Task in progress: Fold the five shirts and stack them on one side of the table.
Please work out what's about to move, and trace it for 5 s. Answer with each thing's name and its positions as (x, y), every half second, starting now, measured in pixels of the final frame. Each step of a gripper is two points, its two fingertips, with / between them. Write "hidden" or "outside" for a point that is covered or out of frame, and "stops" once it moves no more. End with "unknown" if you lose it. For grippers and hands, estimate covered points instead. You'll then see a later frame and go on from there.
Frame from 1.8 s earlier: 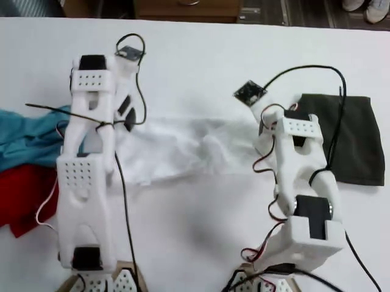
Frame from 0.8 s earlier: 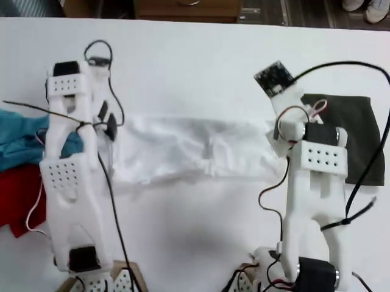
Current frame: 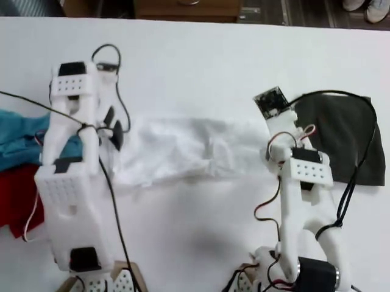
left gripper: (118, 153)/(102, 153) (118, 153)/(103, 154) (111, 155)/(99, 156) (104, 157)/(96, 157) (97, 159)/(92, 158) (121, 155)/(108, 156) (127, 157)/(110, 155) (113, 164)/(96, 158) (114, 164)/(95, 159) (122, 160)/(106, 155) (124, 154)/(109, 153)
right gripper: (274, 170)/(289, 164) (274, 170)/(289, 164) (274, 170)/(288, 164) (274, 169)/(286, 164) (274, 169)/(285, 164) (268, 150)/(283, 145) (255, 145)/(273, 140) (252, 156)/(267, 149) (264, 153)/(278, 147) (261, 144)/(277, 136) (269, 142)/(286, 132)

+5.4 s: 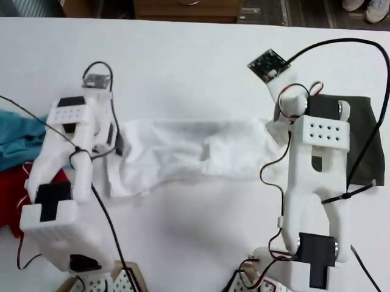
white shirt: (193, 153) (193, 152) (189, 151) (181, 150) (182, 149) (209, 148) (217, 147) stops
left gripper: (120, 158)/(108, 157) (122, 157)/(110, 155) (115, 150)/(104, 149) (102, 140)/(94, 139) (106, 131)/(101, 131) (179, 132)/(173, 130) (238, 143)/(233, 141) (261, 153)/(255, 150) (261, 148)/(250, 141) (225, 133)/(214, 127) (190, 123)/(183, 121)
right gripper: (275, 140)/(291, 130) (275, 141)/(291, 131) (279, 142)/(295, 133) (286, 144)/(303, 134) (299, 150)/(316, 142) (327, 172)/(342, 169) outside outside outside outside (291, 157)/(308, 155)

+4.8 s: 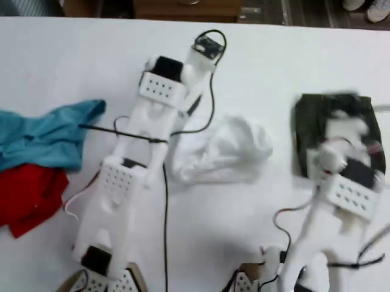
white shirt: (219, 147) (219, 147) (219, 147) (219, 147) (219, 147) (219, 147) (219, 147) (219, 148) (220, 149) (223, 153) (225, 156)
left gripper: (189, 122)/(182, 120) (192, 124)/(185, 122) (174, 124)/(166, 122) (134, 111)/(125, 111) (105, 102)/(96, 102) (106, 105)/(98, 105) (108, 109)/(100, 110) (108, 110)/(100, 111) (107, 106)/(99, 106) stops
right gripper: (310, 169)/(327, 169) (263, 139)/(279, 134) (250, 133)/(266, 127) (225, 140)/(241, 131) (231, 161)/(244, 151) (221, 128)/(237, 120) (213, 124)/(227, 117) (216, 136)/(226, 131) (233, 146)/(243, 142) (252, 158)/(261, 154) (255, 158)/(263, 155)

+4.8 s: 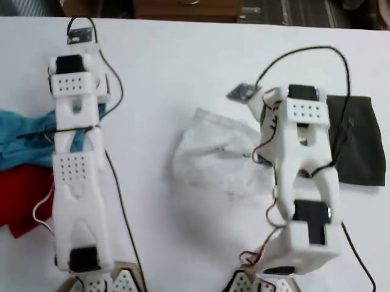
white shirt: (225, 156) (225, 156) (224, 156) (223, 155) (222, 154) (225, 155) (231, 160) stops
left gripper: (107, 105)/(99, 105) (104, 105)/(95, 106) (100, 106)/(92, 107) (98, 106)/(90, 108) (98, 106)/(90, 108) (98, 106)/(90, 108) (98, 106)/(90, 108) (101, 106)/(93, 108) stops
right gripper: (264, 165)/(272, 161) (242, 149)/(250, 145) (220, 133)/(227, 129) (203, 124)/(210, 120) (199, 123)/(207, 118) (215, 136)/(224, 132) (248, 177)/(258, 173) (257, 180)/(273, 173) (246, 153)/(268, 146) (250, 149)/(272, 145) (258, 164)/(276, 159)

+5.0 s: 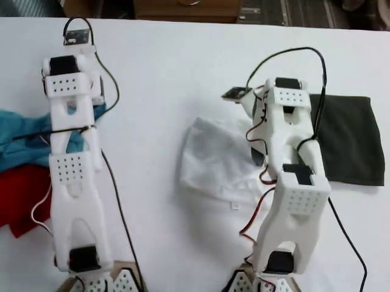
white shirt: (233, 161) (233, 159) (232, 156) (232, 155) (233, 156) (232, 158) (233, 155) (236, 143) (235, 143) stops
left gripper: (103, 106)/(94, 108) (103, 106)/(94, 108) (103, 106)/(94, 108) (103, 106)/(94, 108) (99, 107)/(90, 108) (99, 107)/(91, 108) (99, 107)/(91, 108) (99, 107)/(91, 108) (99, 107)/(91, 108) (113, 108)/(104, 108) (171, 120)/(163, 119)
right gripper: (258, 164)/(276, 159) (257, 155)/(272, 150) (257, 145)/(268, 141) (255, 139)/(264, 136) (268, 146)/(276, 143) (265, 159)/(274, 155) (269, 145)/(277, 142) (264, 110)/(272, 106) (258, 115)/(266, 111) (254, 103)/(270, 99) (256, 139)/(274, 134)

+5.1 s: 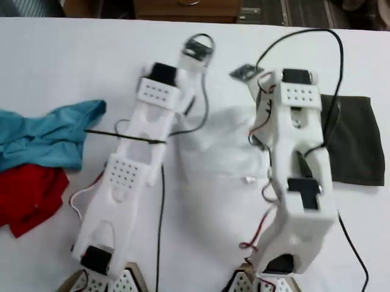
left gripper: (184, 123)/(177, 122) (200, 138)/(194, 135) (199, 139)/(193, 136) (198, 135)/(192, 132) (193, 133)/(186, 130) (187, 131)/(181, 128) (187, 131)/(181, 128) (188, 131)/(182, 128) (193, 129)/(186, 126) (202, 142)/(196, 138) (208, 155)/(201, 150)
right gripper: (257, 148)/(275, 143) (268, 174)/(283, 167) (283, 174)/(293, 169) (264, 182)/(274, 177) (257, 193)/(266, 188) (257, 183)/(266, 178) (250, 169)/(260, 163) (267, 165)/(277, 160) (270, 142)/(284, 137) (265, 131)/(280, 126) (262, 127)/(277, 123)

